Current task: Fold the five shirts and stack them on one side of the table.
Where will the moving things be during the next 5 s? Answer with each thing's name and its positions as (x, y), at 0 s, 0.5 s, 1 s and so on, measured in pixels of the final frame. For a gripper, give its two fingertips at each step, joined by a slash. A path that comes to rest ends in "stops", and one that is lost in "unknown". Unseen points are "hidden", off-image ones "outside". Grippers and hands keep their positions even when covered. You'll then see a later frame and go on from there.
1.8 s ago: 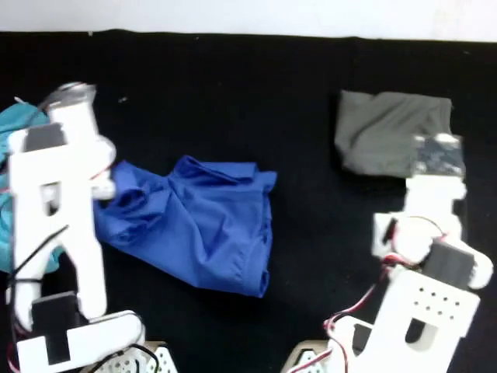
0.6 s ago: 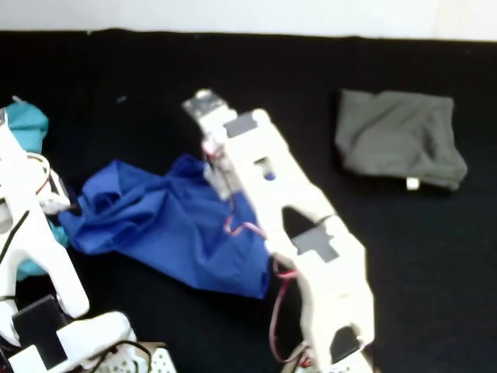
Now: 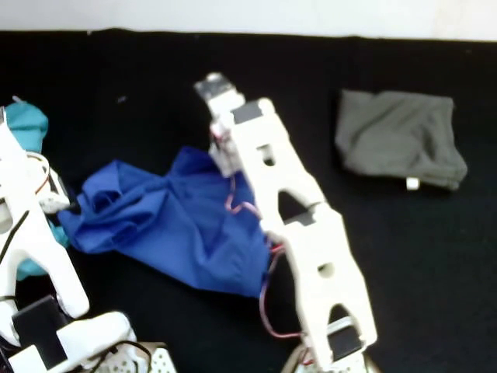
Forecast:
blue T-shirt: (186, 218) (186, 215) (195, 207) (216, 186) (241, 176) (264, 209) (271, 211) (276, 184) (277, 176) (244, 239) (251, 227)
left gripper: (80, 213)/(76, 215) (82, 212)/(78, 214) (86, 212)/(82, 214) (87, 195)/(80, 199) (102, 179)/(89, 184) (170, 182)/(148, 183) (189, 193)/(168, 186) (124, 166)/(118, 167) (112, 193)/(103, 195) (120, 273)/(100, 276) (123, 252)/(103, 253)
right gripper: (237, 158)/(252, 151) (239, 155)/(245, 152) (257, 118)/(263, 117) (300, 87)/(306, 86) (347, 81)/(353, 80) (375, 152)/(381, 149) (378, 152)/(384, 150) (412, 108)/(419, 107) (424, 92)/(431, 91) (373, 158)/(379, 156) (378, 132)/(384, 130)

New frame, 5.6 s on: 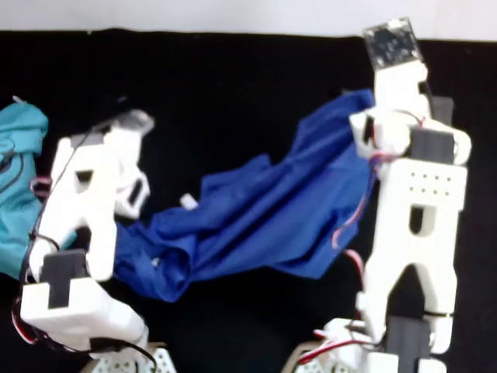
blue T-shirt: (259, 213) (259, 213) (260, 213) (262, 211) (268, 183) (280, 121) (282, 117) (278, 141) (267, 145) (253, 145) (240, 144)
left gripper: (128, 226)/(106, 226) (151, 231)/(124, 228) (166, 240)/(137, 235) (162, 232)/(143, 228) (140, 180)/(135, 180) (104, 104)/(100, 108) (50, 110)/(45, 113) (32, 114)/(28, 117) (36, 105)/(32, 109) (46, 94)/(42, 98) (56, 83)/(52, 88)
right gripper: (384, 100)/(390, 99) (382, 102)/(388, 101) (385, 104)/(391, 103) (391, 104)/(398, 103) (406, 76)/(412, 75) (441, 10)/(448, 9) (460, 0)/(469, 0) (484, 3)/(492, 3) (460, 3)/(468, 3) (424, 1)/(432, 1) (388, 0)/(396, 0)

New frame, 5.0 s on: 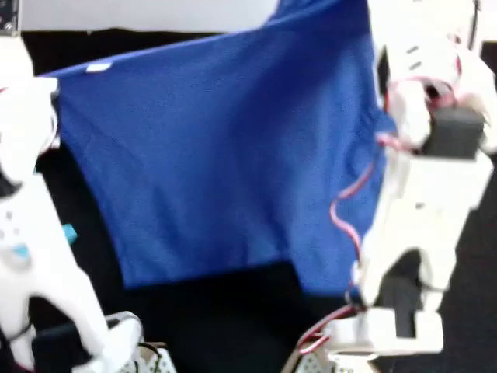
blue T-shirt: (240, 144) (234, 135) (234, 141) (222, 122) (218, 146) (225, 153) (258, 197) (198, 158) (198, 154) (201, 158) (206, 165)
left gripper: (56, 83)/(52, 88) (76, 64)/(73, 68) (85, 81)/(82, 85) (15, 76)/(11, 81) outside outside outside (11, 91)/(11, 97) (59, 83)/(55, 87) (70, 93)/(66, 96) (85, 106)/(80, 109)
right gripper: (388, 0)/(396, 0) (351, 3)/(357, 2) (341, 15)/(347, 13) (369, 0)/(377, 0) (395, 0)/(410, 0) (427, 0)/(445, 0) (464, 25)/(482, 22) (332, 3)/(341, 3) (292, 19)/(298, 18) (288, 31)/(293, 30) (292, 52)/(298, 50)

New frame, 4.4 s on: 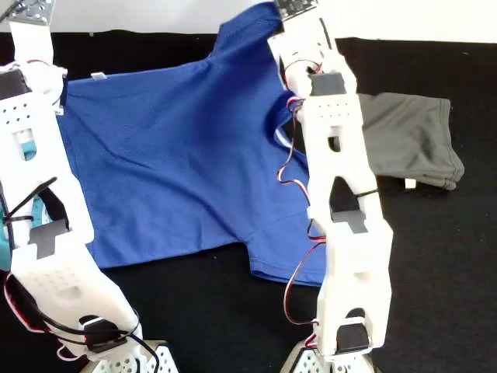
blue T-shirt: (200, 157) (205, 164) (210, 177) (214, 186) (217, 193) (219, 198) (221, 204) (221, 205) (221, 205) (218, 201) (211, 182)
left gripper: (67, 90)/(63, 94) (82, 103)/(77, 106) (92, 127)/(88, 128) (98, 158)/(93, 159) (99, 189)/(95, 190) (95, 222)/(90, 223) (91, 256)/(86, 256) (98, 258)/(84, 260) (86, 220)/(71, 221) (109, 203)/(93, 202) (109, 176)/(102, 176)
right gripper: (287, 27)/(292, 26) (291, 48)/(297, 46) (304, 81)/(309, 79) (314, 117)/(319, 116) (321, 152)/(327, 151) (331, 190)/(336, 189) (341, 229)/(346, 227) (335, 244)/(348, 240) (329, 207)/(347, 203) (308, 184)/(321, 180) (300, 161)/(308, 158)

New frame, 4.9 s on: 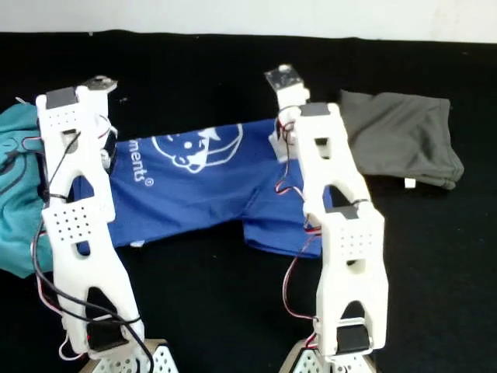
left gripper: (110, 174)/(104, 175) (103, 182)/(93, 182) (96, 189)/(82, 189) (99, 212)/(88, 212) (102, 227)/(95, 227) stops
right gripper: (300, 161)/(306, 159) (303, 161)/(314, 158) (306, 161)/(321, 158) (291, 199)/(309, 193) (278, 244)/(294, 235) (280, 232)/(293, 224) (281, 208)/(291, 201) (281, 200)/(289, 195) (283, 199)/(294, 194) (289, 187)/(301, 181) (288, 202)/(297, 198)

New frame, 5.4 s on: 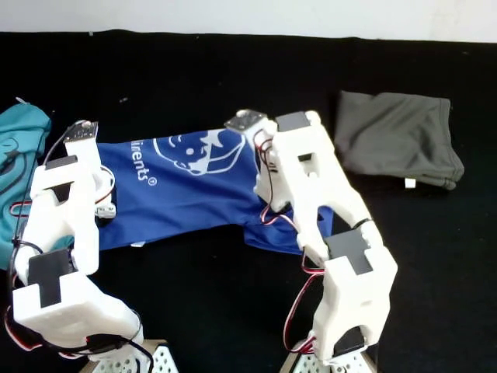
right gripper: (287, 214)/(294, 211) (299, 221)/(308, 215) (309, 183)/(318, 179) (312, 172)/(320, 168) (311, 189)/(319, 186) (310, 207)/(318, 204) (298, 216)/(308, 212) (284, 223)/(296, 217) (275, 233)/(285, 227) (282, 233)/(291, 227) (289, 232)/(296, 228)

